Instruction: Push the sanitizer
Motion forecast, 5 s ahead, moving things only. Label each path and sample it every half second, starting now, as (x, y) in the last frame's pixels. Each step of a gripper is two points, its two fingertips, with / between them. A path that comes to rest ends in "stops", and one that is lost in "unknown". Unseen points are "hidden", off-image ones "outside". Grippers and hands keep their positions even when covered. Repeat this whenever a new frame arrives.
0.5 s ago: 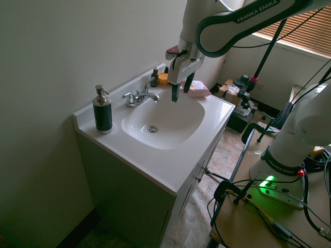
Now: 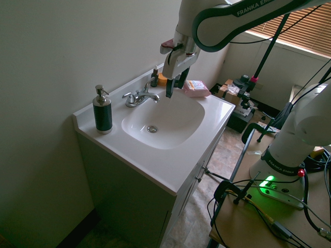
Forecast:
robot gripper: (169, 98)/(180, 88) (147, 92)/(161, 82) (126, 86)/(142, 75) (108, 86)/(121, 77) (103, 86)/(109, 81) (101, 85)/(104, 84) (99, 88)/(101, 87) (100, 90)/(102, 89) (101, 90)/(103, 89) (116, 75)/(119, 75) (141, 76)/(144, 75)

